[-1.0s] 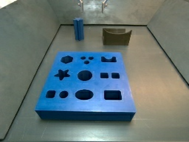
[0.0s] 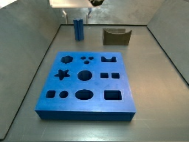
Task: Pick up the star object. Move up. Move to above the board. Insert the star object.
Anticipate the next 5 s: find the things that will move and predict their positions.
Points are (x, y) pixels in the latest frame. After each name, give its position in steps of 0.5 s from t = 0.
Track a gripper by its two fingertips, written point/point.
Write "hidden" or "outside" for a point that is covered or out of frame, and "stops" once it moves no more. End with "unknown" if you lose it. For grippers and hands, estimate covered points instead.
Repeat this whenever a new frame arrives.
blue star peg: (79, 29) (79, 29) (73, 30) (73, 30) (74, 27) (78, 18) (81, 10) (85, 1) hidden hidden hidden
gripper: (88, 22)/(70, 23) (84, 26)/(67, 27) (78, 31)/(71, 31) (78, 31)/(71, 31) (78, 31)/(71, 31) (79, 24)/(71, 25) (86, 11)/(77, 12) outside outside outside outside

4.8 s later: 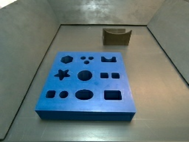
blue star peg: hidden hidden hidden hidden (82, 7) (75, 23) (68, 38) (65, 48) (63, 57) (59, 61) (57, 63)
gripper: outside outside outside outside outside (82, 26)/(66, 25) (78, 41)/(63, 42) (71, 50)/(57, 50) (72, 59)/(59, 59) (70, 60)/(56, 60) (69, 61)/(55, 61)

